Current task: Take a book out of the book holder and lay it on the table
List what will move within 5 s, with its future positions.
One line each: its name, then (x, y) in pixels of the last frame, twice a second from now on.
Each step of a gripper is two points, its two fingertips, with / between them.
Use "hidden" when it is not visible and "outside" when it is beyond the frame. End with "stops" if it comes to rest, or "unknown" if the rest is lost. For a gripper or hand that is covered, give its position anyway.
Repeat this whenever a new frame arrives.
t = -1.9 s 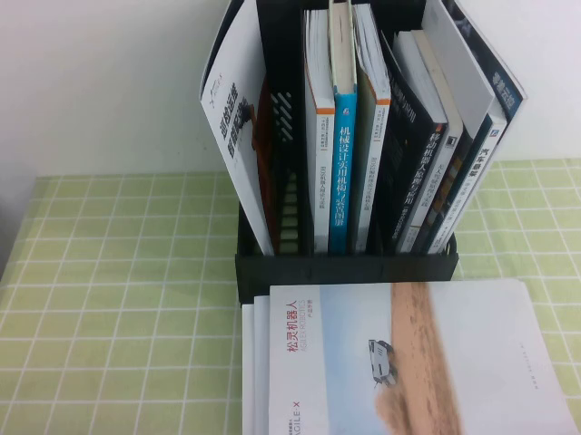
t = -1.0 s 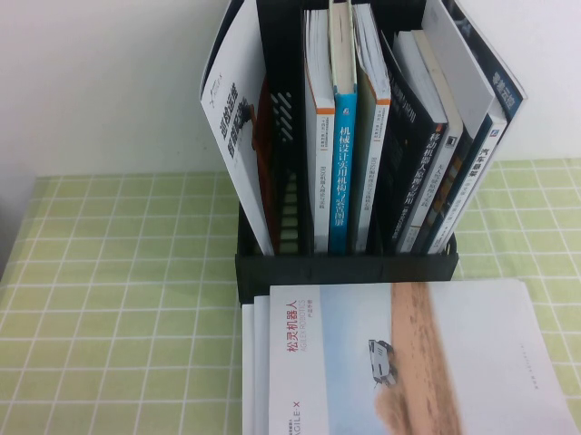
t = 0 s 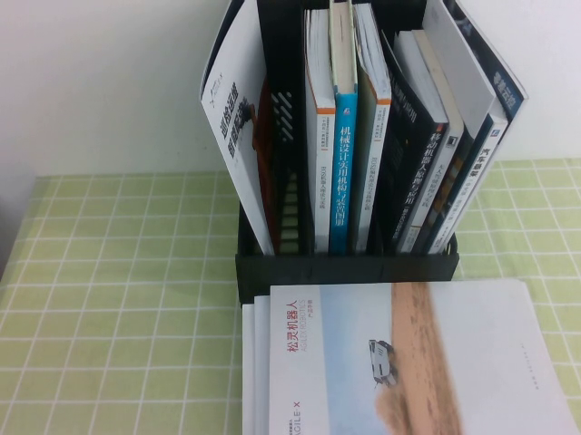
white brochure with orange robot arm cover: (241, 125) (241, 125) (241, 125) (241, 125) (241, 125) (244, 125) (256, 124) (265, 123) (262, 101) (214, 74) (300, 270)
robot's left gripper: outside outside outside (139, 185)/(139, 185) (158, 161)/(158, 161) (166, 170)/(166, 170) (235, 169)/(235, 169) (271, 168)/(271, 168) (209, 142)/(209, 142) (162, 74)/(162, 74) (85, 124)/(85, 124)
robot's right gripper: outside outside outside (477, 196)/(477, 196) (289, 182)/(289, 182) (188, 142)/(222, 128) (195, 110)/(233, 99) (220, 108)/(251, 98) (242, 40)/(242, 39) outside (221, 226)/(221, 225)

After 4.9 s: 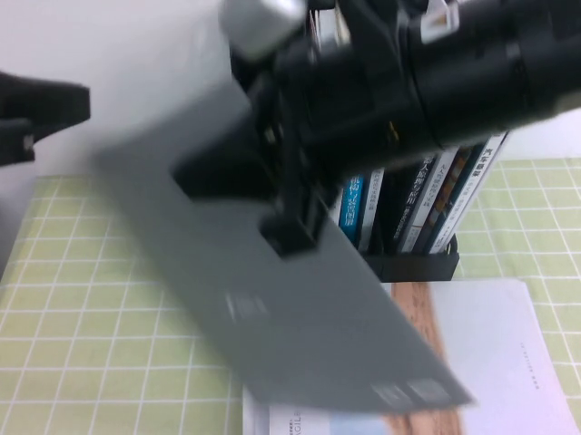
white brochure with orange robot arm cover: (280, 261) (379, 304) (470, 268) (449, 328) (438, 365) (441, 368) stops
robot's left gripper: (94, 104)/(94, 104) (97, 266)/(97, 266) (102, 275)/(102, 275) (105, 270)/(105, 270) (107, 273)/(107, 273) (107, 289)/(108, 289) outside (12, 414)/(12, 414) (7, 412)/(7, 412) (17, 432)/(17, 432) outside
robot's right gripper: (182, 177)/(182, 177) (395, 196)/(395, 195) (474, 194)/(475, 193) (401, 373)/(402, 373) (321, 390)/(338, 346) (289, 405)/(303, 336) (444, 287)/(444, 286) (454, 385)/(454, 384) (458, 389)/(458, 389) stops

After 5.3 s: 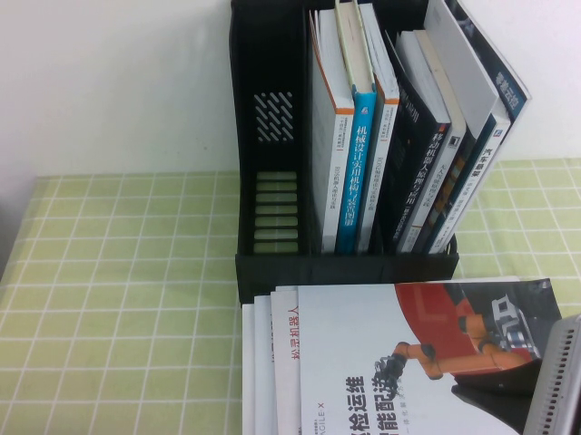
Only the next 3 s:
robot's right gripper: (458, 389)/(458, 389) (477, 379)/(477, 379) outside outside outside outside outside

